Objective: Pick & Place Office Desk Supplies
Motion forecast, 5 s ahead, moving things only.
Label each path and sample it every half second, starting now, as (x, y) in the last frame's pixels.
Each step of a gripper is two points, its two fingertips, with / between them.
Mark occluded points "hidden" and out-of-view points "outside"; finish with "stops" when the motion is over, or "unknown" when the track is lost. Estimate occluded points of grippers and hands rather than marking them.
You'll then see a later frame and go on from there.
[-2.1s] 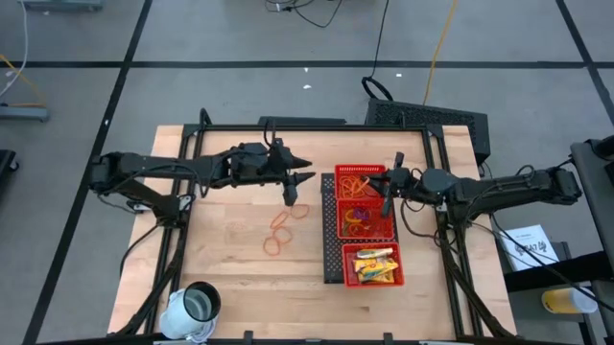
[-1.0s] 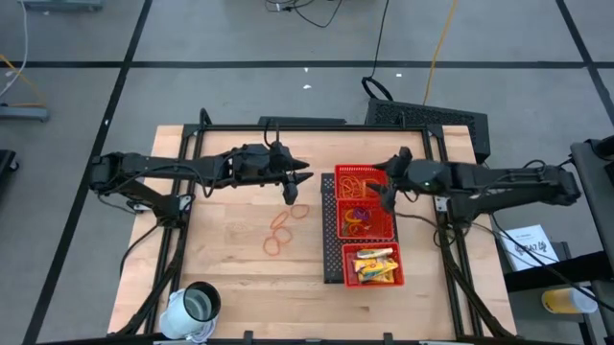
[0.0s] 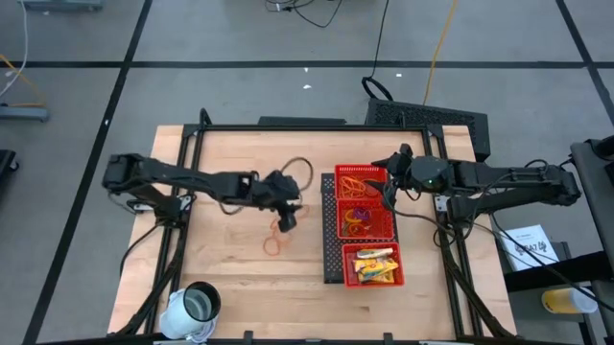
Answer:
orange rubber band: (299, 211) hidden hidden hidden hidden hidden hidden (302, 184) (315, 185) (336, 186) (341, 184)
robot's left gripper: (299, 197)/(302, 206) (293, 205)/(296, 212) (293, 207)/(294, 209) (294, 205)/(294, 205) (296, 201)/(297, 202) (289, 201)/(295, 208) (291, 207)/(291, 207) (298, 191)/(298, 191) (319, 186)/(319, 186) (337, 181)/(337, 181) (337, 177)/(337, 177)
robot's right gripper: (365, 180)/(371, 165) (365, 179)/(371, 164) (365, 179)/(371, 164) (365, 179)/(371, 164) (365, 179)/(371, 164) (365, 179)/(371, 164) (365, 179)/(371, 164) (365, 179)/(371, 164) (357, 180)/(362, 164) (338, 189)/(341, 173) (334, 199)/(334, 183)

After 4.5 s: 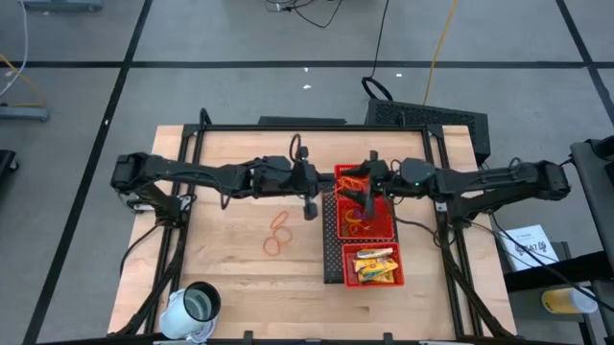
orange rubber band: (336, 186) (341, 184) (346, 182) (356, 179) (366, 180) (367, 179) (361, 180) (354, 185) stops
robot's left gripper: (337, 181)/(337, 181) (337, 177)/(337, 177) (337, 175)/(337, 178) (327, 167)/(330, 184) (321, 168)/(325, 185) (321, 167)/(325, 185) (321, 168)/(325, 185) (312, 175)/(317, 191) (275, 204)/(282, 215) (277, 214)/(284, 225) (273, 214)/(279, 223)
robot's right gripper: (338, 189)/(341, 173) (334, 199)/(334, 183) (334, 193)/(334, 192) (348, 183)/(348, 183) (359, 185)/(360, 183) (359, 192)/(362, 180) stops

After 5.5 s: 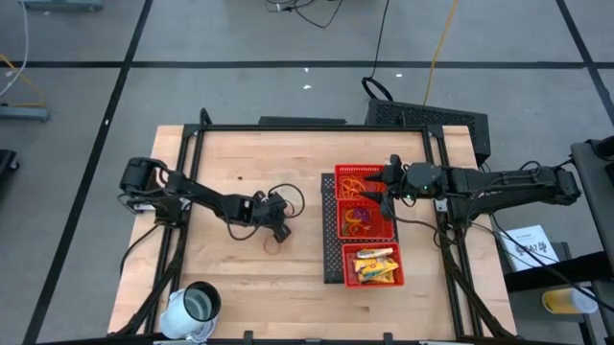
orange rubber band: (286, 213) (300, 201) (315, 190) (316, 183) (324, 188) (325, 187) (326, 186) (326, 183) (350, 177) (362, 177) (356, 185)
robot's left gripper: (277, 219)/(278, 219) (295, 200)/(295, 200) (317, 188)/(317, 188) (319, 180)/(319, 180) (326, 185)/(326, 186) (327, 187)/(327, 188) (327, 187)/(327, 187) (322, 170)/(326, 185) (312, 167)/(318, 185) stops
robot's right gripper: (360, 192)/(363, 179) (358, 189)/(361, 177) (353, 186)/(356, 173) (336, 193)/(338, 179) (319, 198)/(319, 184) (317, 197)/(317, 185) (317, 191)/(317, 191) (319, 192)/(319, 192) (348, 183)/(348, 183) (361, 180)/(361, 179) (359, 185)/(362, 174)

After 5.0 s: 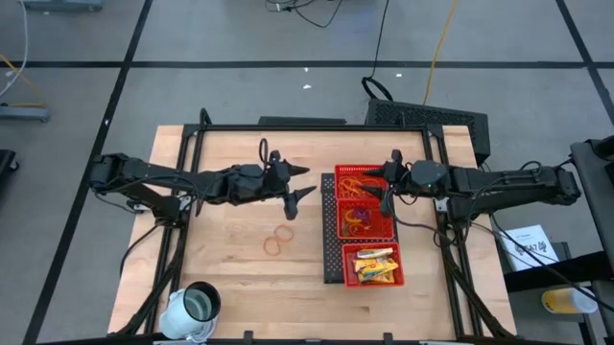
orange rubber band: (283, 234) (283, 234) (283, 234) (283, 234) hidden (288, 219) (303, 196) (310, 192) (319, 199) (324, 203) (325, 203)
robot's left gripper: (311, 169)/(317, 186) (291, 200)/(295, 215) (278, 215)/(282, 229) (277, 221)/(281, 235) (279, 228)/(279, 229) (290, 212)/(290, 212) (304, 195)/(304, 196) (310, 189)/(310, 189) (322, 198)/(322, 198) (325, 203)/(325, 204) (325, 203)/(325, 203)
robot's right gripper: (359, 185)/(362, 174) (359, 187)/(363, 173) (359, 186)/(363, 173) (359, 186)/(362, 173) (359, 186)/(362, 173) (358, 185)/(362, 172) (351, 179)/(354, 166) (327, 201)/(327, 182) (315, 208)/(313, 187) (313, 211)/(309, 192) (312, 208)/(310, 196)

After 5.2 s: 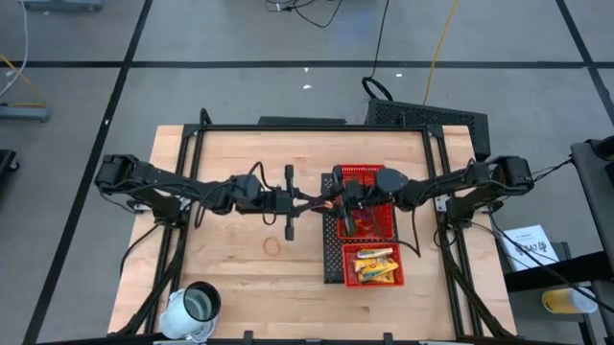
orange rubber band: (325, 203) (324, 199) (332, 194) (361, 177) (366, 180) (369, 177) (361, 182) stops
robot's left gripper: (325, 202)/(325, 203) (324, 190)/(325, 196) (313, 176)/(319, 195) (308, 174)/(314, 191) (307, 172)/(314, 188) (307, 174)/(313, 189) (306, 171)/(313, 186) (300, 190)/(304, 205) (278, 231)/(278, 245) (274, 240)/(274, 253) (276, 235)/(276, 236)
robot's right gripper: (312, 208)/(310, 201) (312, 210)/(312, 210) (324, 199)/(324, 199) (351, 181)/(351, 181) (357, 188)/(359, 181) (360, 190)/(363, 175) stops

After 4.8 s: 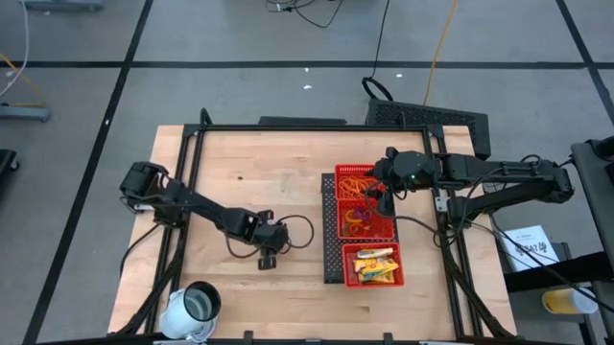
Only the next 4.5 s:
robot's left gripper: (274, 237)/(275, 245) (276, 222)/(277, 225) (277, 207)/(278, 212) (280, 212)/(282, 222) (281, 220)/(282, 221) (295, 207)/(295, 207) (278, 192)/(280, 196) (276, 199)/(281, 209) (277, 211)/(278, 211) (289, 198)/(289, 198)

